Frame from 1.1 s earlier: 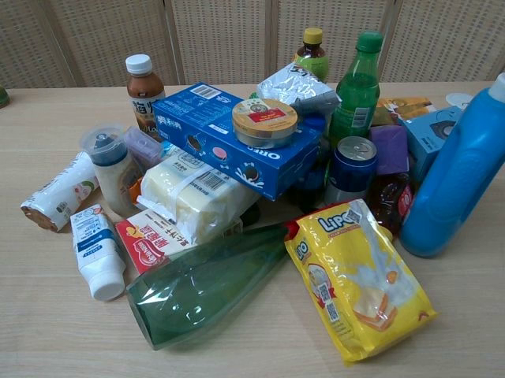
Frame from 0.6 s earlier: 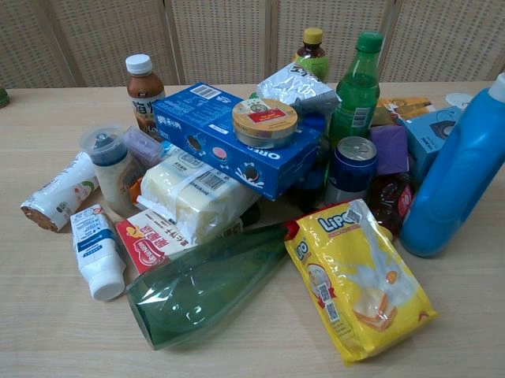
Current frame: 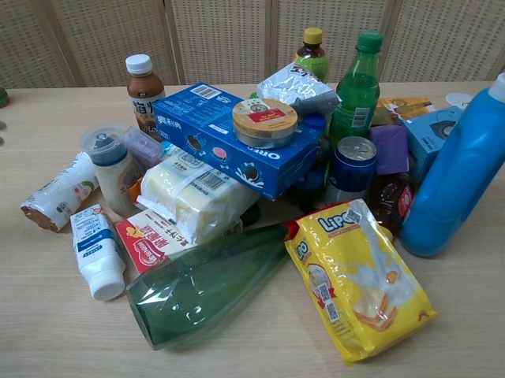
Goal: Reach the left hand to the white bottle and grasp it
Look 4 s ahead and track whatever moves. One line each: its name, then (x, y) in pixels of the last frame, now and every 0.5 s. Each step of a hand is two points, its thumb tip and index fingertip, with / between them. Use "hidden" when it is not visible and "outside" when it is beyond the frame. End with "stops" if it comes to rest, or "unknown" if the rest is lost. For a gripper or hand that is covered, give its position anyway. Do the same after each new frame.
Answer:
white-labelled tea bottle with yellow cap: (72, 185) (72, 185) (72, 185) (72, 185) (74, 186) (75, 186) (73, 176) (52, 120) (34, 36)
left robot hand: (0, 173)/(3, 141) (0, 181)/(56, 151) (0, 193)/(80, 170) (14, 193)/(95, 176) (29, 209)/(103, 191) (33, 217)/(96, 202) (36, 214)/(85, 200) (0, 102)/(36, 94) outside

